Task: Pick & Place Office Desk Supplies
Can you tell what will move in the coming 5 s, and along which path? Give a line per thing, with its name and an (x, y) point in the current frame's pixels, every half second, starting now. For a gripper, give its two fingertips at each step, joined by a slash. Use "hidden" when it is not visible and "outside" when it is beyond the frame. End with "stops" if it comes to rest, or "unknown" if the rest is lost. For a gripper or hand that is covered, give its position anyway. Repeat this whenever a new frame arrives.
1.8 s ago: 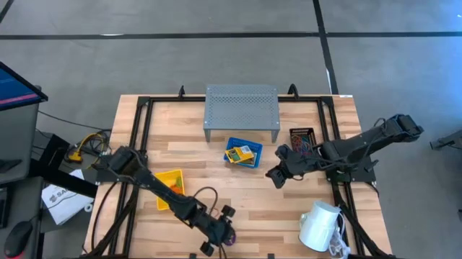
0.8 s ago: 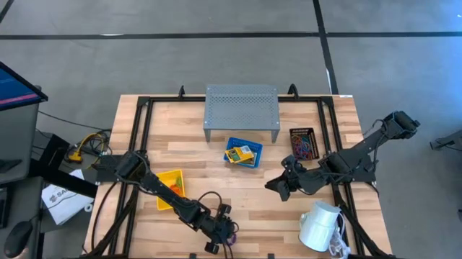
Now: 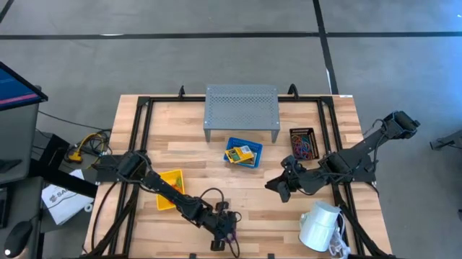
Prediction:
purple coil hair tie: (230, 237) (219, 222) (188, 198) (163, 193) (165, 192) (169, 193) (170, 190) (170, 188) hidden hidden hidden
robot's left gripper: (228, 234)/(228, 234) (223, 220)/(223, 220) (187, 190)/(187, 190) (164, 188)/(164, 188) (166, 184)/(166, 184) (166, 183)/(166, 183) (165, 180)/(166, 182) (165, 182)/(169, 187) (191, 200)/(189, 206) (199, 217)/(194, 225) (202, 211)/(195, 223)

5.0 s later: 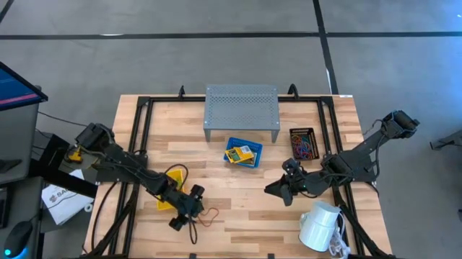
red rubber band: (206, 214) (206, 214) (206, 214) (206, 215) (206, 216) (206, 217) (207, 217) (204, 209) (205, 197) stops
robot's left gripper: (202, 211)/(195, 223) (203, 208)/(196, 220) (202, 210)/(196, 220) (201, 212)/(196, 220) (197, 218)/(195, 221) (198, 222)/(198, 223) (206, 227)/(206, 227) (209, 207)/(209, 207) (207, 197)/(207, 197) (205, 199)/(205, 199) (205, 202)/(205, 202)
robot's right gripper: (265, 191)/(266, 188) (261, 194)/(263, 192) (260, 196)/(262, 193) (260, 197)/(262, 194) (260, 197)/(262, 194) (260, 197)/(262, 194) (257, 197)/(257, 194) (246, 204)/(247, 200) (218, 198)/(217, 191) (209, 202)/(210, 193) (211, 203)/(212, 194)

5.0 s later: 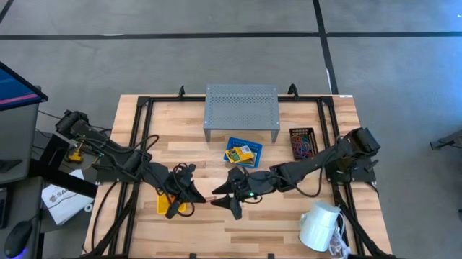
red rubber band: (207, 200) (209, 200) (211, 206) (224, 210) (266, 186) (296, 155) (304, 145) (306, 142) (305, 144) stops
robot's left gripper: (205, 202)/(205, 202) (208, 201)/(208, 201) (208, 201)/(208, 201) (209, 199)/(207, 204) (196, 197)/(189, 206) (189, 195)/(183, 202) (196, 183)/(191, 190) (200, 174)/(196, 181) stops
robot's right gripper: (211, 203)/(212, 194) (211, 202)/(212, 193) (210, 197)/(210, 197) (211, 201)/(211, 201) (253, 183)/(253, 183) (298, 151)/(298, 151) (312, 140)/(312, 140) (309, 138)/(309, 138) (308, 135)/(308, 135) (310, 138)/(311, 137) (305, 139)/(313, 137)

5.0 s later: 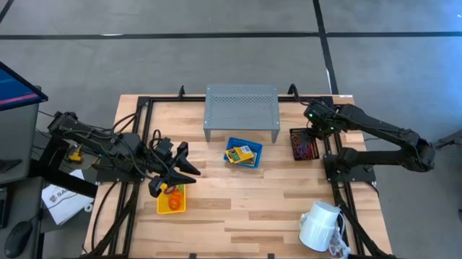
black basket of rubber bands: (304, 144) (304, 144) (304, 144) (304, 144) (304, 144) (305, 144) (308, 146) (312, 145) (314, 142) (309, 131) (302, 119)
robot's right gripper: (305, 139)/(313, 137) (303, 153)/(308, 148) (303, 165)/(305, 159) (300, 165)/(303, 156) (297, 163)/(299, 155) (300, 163)/(302, 158) (301, 160)/(301, 160) (306, 160)/(306, 160) (307, 155)/(307, 155) (305, 147)/(305, 147) (297, 134)/(297, 134)

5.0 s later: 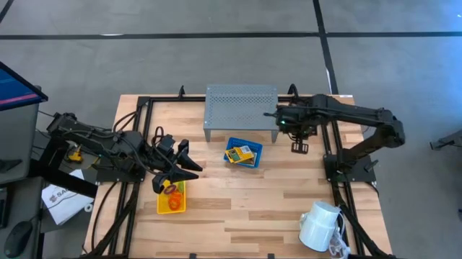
black basket of rubber bands: (302, 119) (279, 109) (271, 105) (269, 104) stops
robot's left gripper: (203, 170)/(199, 176) (202, 170)/(199, 176) (201, 173)/(198, 179) (201, 174)/(197, 180) (201, 174)/(197, 180) (201, 174)/(197, 180) (201, 174)/(197, 180) (199, 176)/(194, 182) (189, 174)/(184, 180) stops
robot's right gripper: (297, 134)/(297, 134) (273, 127)/(273, 127) (268, 121)/(268, 121) (267, 120)/(267, 120) (264, 122)/(264, 118) (265, 125)/(265, 116) (258, 124)/(258, 116) (253, 155)/(250, 146) (254, 172)/(249, 165) (251, 166)/(248, 162) (252, 168)/(250, 164)

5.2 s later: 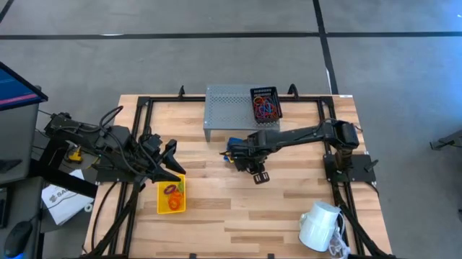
blue basket of yellow packets: (243, 153) (243, 153) (242, 152) (240, 151) (239, 153) (237, 158) (238, 171) (243, 186) (244, 192) stops
robot's right gripper: (252, 169)/(251, 165) (256, 171)/(254, 167) (255, 168)/(253, 164) (253, 167)/(252, 163) (252, 167)/(252, 165) (252, 167)/(252, 167) (256, 173)/(256, 173) (261, 178)/(261, 178) (258, 177)/(258, 177) (253, 175)/(251, 174) (244, 180)/(243, 178)

